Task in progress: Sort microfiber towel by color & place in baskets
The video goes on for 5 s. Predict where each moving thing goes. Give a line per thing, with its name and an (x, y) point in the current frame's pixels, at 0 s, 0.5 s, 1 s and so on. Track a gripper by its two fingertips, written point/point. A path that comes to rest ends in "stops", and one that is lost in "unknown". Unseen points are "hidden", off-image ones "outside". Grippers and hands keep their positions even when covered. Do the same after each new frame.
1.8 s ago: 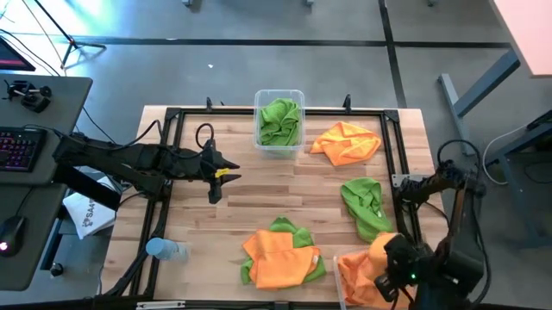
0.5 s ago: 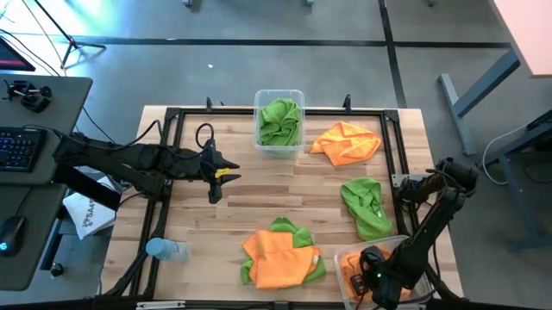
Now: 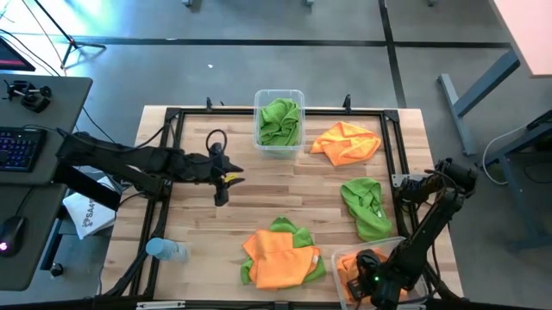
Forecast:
green microfiber towel: (366, 208) (366, 208) (366, 208) (366, 208) (366, 208) (366, 208) (366, 208) (366, 208) (364, 208) (355, 205) (322, 170)
robot's left gripper: (243, 171)/(245, 179) (244, 171)/(245, 178) (244, 171)/(245, 178) (243, 170)/(244, 177) (227, 167)/(228, 175) stops
robot's right gripper: (360, 289)/(364, 287) (363, 290)/(370, 287) (371, 279)/(377, 277) (349, 217)/(353, 212) (337, 186)/(343, 182) (343, 179)/(350, 175) (349, 183)/(355, 177) (351, 191)/(355, 187) (345, 188)/(345, 187) (329, 185)/(329, 184) (315, 154)/(315, 154)

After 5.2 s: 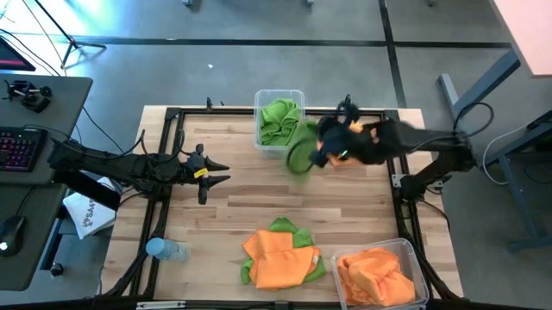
green microfiber towel: (304, 148) (311, 108) (300, 113) (289, 118) (280, 122) stops
robot's left gripper: (229, 169)/(230, 176) (229, 169)/(230, 176) (229, 170)/(230, 177) (229, 170)/(229, 177) (229, 170)/(229, 177) (228, 170)/(229, 177) (228, 171)/(229, 178) (228, 171)/(229, 178) (228, 171)/(229, 178) (235, 171)/(235, 178) (254, 194)/(253, 202)
robot's right gripper: (315, 126)/(315, 126) (308, 71)/(308, 71) (293, 60)/(293, 60) (278, 93)/(278, 93) (276, 118)/(276, 118) (276, 126)/(280, 119) (288, 123)/(291, 119) (322, 140)/(322, 140) (343, 153)/(343, 153) (338, 168)/(339, 168) (336, 170)/(336, 170)

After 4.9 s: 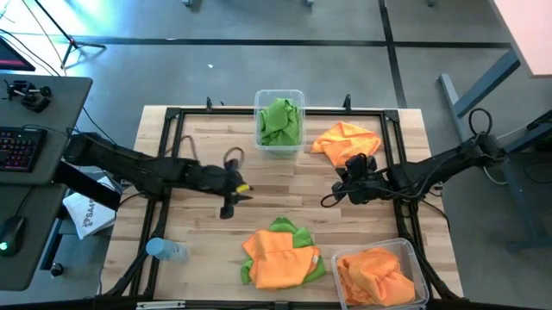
orange microfiber towel: (279, 259) (279, 259) (279, 259) (279, 259) (280, 259) (278, 252) (270, 209) (266, 164) (273, 173) (281, 182) (285, 184)
robot's left gripper: (252, 190)/(252, 197) (256, 216)/(255, 223) (261, 235)/(260, 241) (258, 235)/(258, 240) (255, 234)/(256, 239) (260, 238)/(260, 238) (261, 189)/(261, 189) (276, 153)/(276, 153) (302, 155)/(302, 155) (298, 159)/(298, 159) (292, 162)/(292, 162)
robot's right gripper: (336, 170)/(336, 169) (336, 170)/(336, 170) (335, 173)/(336, 173) (335, 175)/(335, 175) (335, 174)/(335, 174) (335, 174)/(335, 174) (331, 169)/(331, 169) (314, 161)/(315, 160) (299, 169)/(305, 157) (286, 174)/(290, 160) (288, 169)/(288, 168)

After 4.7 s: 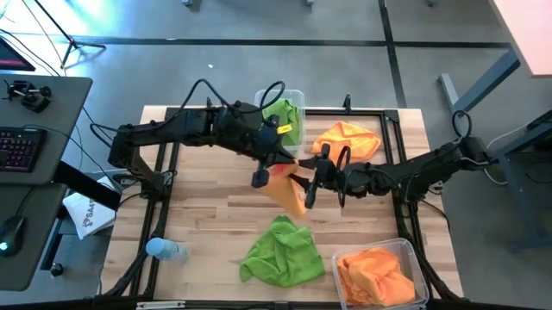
orange microfiber towel: (284, 185) (286, 183) (289, 181) (309, 189) (326, 212) (343, 246) (372, 277) stops
robot's left gripper: (295, 160)/(295, 160) (285, 164)/(285, 164) (283, 166)/(282, 174) (264, 158)/(264, 167) (249, 169)/(249, 176) stops
robot's right gripper: (286, 173)/(290, 162) (290, 169)/(290, 169) (290, 170)/(290, 170) (317, 177)/(317, 177) (336, 185)/(336, 185) (354, 226)/(354, 226) (394, 269)/(394, 269) (374, 279)/(374, 279) (371, 273)/(371, 273) (368, 278)/(375, 275) (372, 251)/(380, 247)

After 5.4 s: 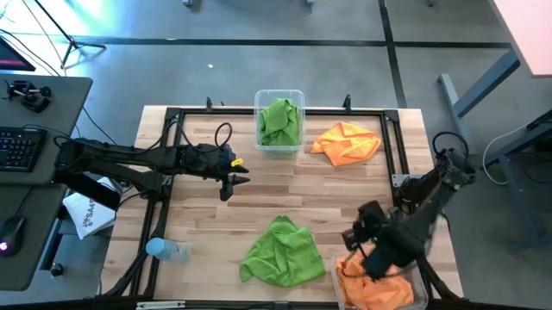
orange microfiber towel: (347, 143) (347, 143) (347, 143) (347, 143) (347, 143) (347, 143) (347, 143) (347, 142) (345, 143) (333, 154) (324, 166)
robot's right gripper: (354, 222)/(362, 218) (348, 193)/(355, 190) (352, 163)/(359, 163) (342, 160)/(350, 160) (339, 147)/(346, 147) (348, 156)/(355, 156) (340, 164)/(347, 164) (335, 163)/(342, 164) (340, 160)/(341, 160) (339, 166)/(339, 166) (343, 166)/(343, 166)

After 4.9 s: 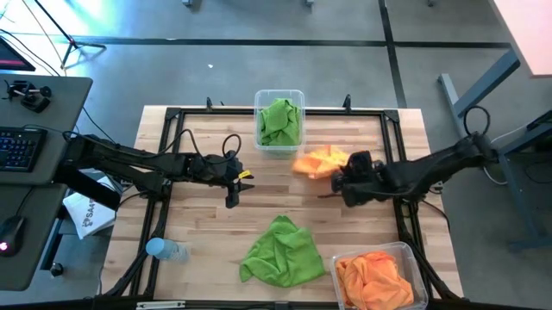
orange microfiber towel: (323, 162) (329, 183) (334, 204) (350, 229) (370, 255) (373, 274) (368, 282) (367, 281) (367, 279) stops
robot's left gripper: (253, 179)/(254, 186) (253, 179)/(254, 186) (253, 179)/(254, 186) (253, 179)/(254, 186) (253, 173)/(254, 180) (252, 165)/(254, 172) stops
robot's right gripper: (341, 168)/(341, 168) (344, 172)/(344, 172) (353, 191)/(353, 191) (391, 220)/(391, 220) (421, 266)/(421, 266) outside outside (384, 279)/(384, 279) (374, 282)/(374, 282) (370, 279)/(370, 279) (367, 277)/(367, 277)

